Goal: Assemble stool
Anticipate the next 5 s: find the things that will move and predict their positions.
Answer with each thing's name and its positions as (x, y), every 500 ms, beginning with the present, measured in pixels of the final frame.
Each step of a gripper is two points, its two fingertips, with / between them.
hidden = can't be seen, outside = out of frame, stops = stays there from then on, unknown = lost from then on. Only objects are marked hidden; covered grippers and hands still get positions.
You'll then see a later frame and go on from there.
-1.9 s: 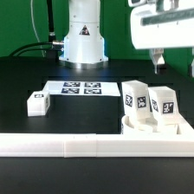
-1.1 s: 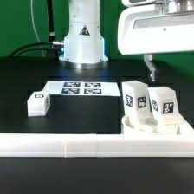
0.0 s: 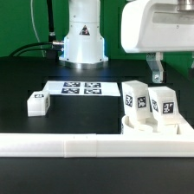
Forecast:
white stool leg: (136, 103) (136, 103) (136, 103) (136, 103) (136, 103) (138, 103) (141, 102) (142, 102) (144, 102) stops
white stool leg: (164, 108) (164, 108) (164, 108) (164, 108) (164, 108) (165, 108) (166, 109) (166, 109) (166, 109) (168, 109) (168, 109)
gripper: (164, 81)/(192, 79) (170, 82)/(181, 80) (180, 82)/(174, 80) (187, 87)/(166, 83) (184, 88)/(166, 84) (174, 98)/(160, 93) (171, 98)/(163, 94) (168, 97)/(166, 95) (163, 97)/(172, 95) (161, 96)/(176, 96) (162, 96)/(182, 97)

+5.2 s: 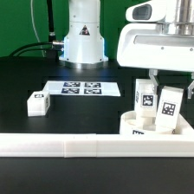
white stool leg: (146, 101) (145, 102) (145, 100) (145, 99) (144, 98) (141, 98) stops
white stool leg: (169, 109) (169, 109) (170, 109) (172, 109) (172, 109) (166, 108) (163, 107) stops
round white stool seat: (147, 125) (147, 126) (147, 125) (146, 123) (145, 122) (142, 122) stops
gripper: (163, 95)/(184, 97) (165, 95)/(184, 97) (171, 95)/(184, 98) (175, 95)/(182, 98) (179, 95)/(179, 99) (182, 91)/(176, 94) (172, 64)/(165, 65) (173, 63)/(166, 63) (117, 63)/(117, 60) (89, 63)/(90, 59) (70, 62)/(80, 60)

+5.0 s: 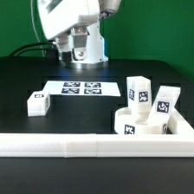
gripper: (70, 62)/(80, 60) (50, 64)/(66, 62) (43, 68)/(69, 66) (37, 75)/(72, 74) (33, 84)/(69, 84) (24, 86)/(60, 85) (18, 93)/(51, 92) (23, 94)/(55, 93) (22, 97)/(52, 98) (24, 92)/(54, 93) (22, 92)/(52, 92)

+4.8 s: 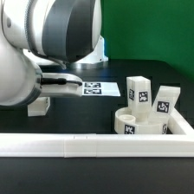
white stool leg: (39, 103) (39, 103) (38, 103) (45, 94) (58, 79) (53, 89) (69, 79) (82, 79) (95, 77) (114, 78) (118, 83)
gripper: (24, 92)/(54, 92) (20, 94)/(50, 95) (27, 97)/(46, 98) (29, 96)/(44, 97) (50, 70)/(65, 73) (46, 81)/(62, 83) (62, 69)/(78, 72) (76, 68)/(92, 69) (86, 66)/(103, 66) (106, 66)/(124, 65) (106, 72)/(124, 71)

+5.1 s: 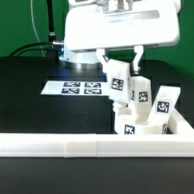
white stool leg: (119, 85) (130, 90) (128, 93) (126, 97) (123, 99) (119, 100) stops
gripper: (112, 74)/(130, 74) (124, 79)/(142, 78) (122, 82)/(140, 81) (120, 87)/(138, 86) (117, 89)/(135, 88) (109, 85)/(145, 84) (102, 71)/(139, 69) (98, 72)/(135, 70) (94, 72)/(131, 70) (99, 77)/(135, 72) (100, 80)/(129, 73)

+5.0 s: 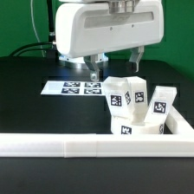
white stool leg: (136, 98) (136, 98) (135, 98) (138, 99) (142, 101) (139, 101) (135, 102) (131, 102) (129, 102) stops
white stool leg: (160, 107) (160, 107) (159, 107) (163, 109) (170, 110) (172, 109) (171, 107) (169, 106) stops
white stool leg: (119, 100) (119, 100) (119, 100) (123, 101) (133, 102) (139, 103) (140, 104) (141, 105) stops
round white stool seat: (138, 122) (138, 122) (137, 123) (140, 124) (146, 126) (147, 126) (146, 126) (144, 125) stops
gripper: (100, 80)/(129, 73) (104, 88)/(121, 78) (111, 89)/(120, 84) (112, 89)/(124, 85) (121, 88)/(139, 87) (132, 89)/(151, 90) (143, 90)/(161, 94) (142, 90)/(164, 94) (134, 72)/(170, 75) (125, 75)/(165, 75) (129, 78)/(164, 74)

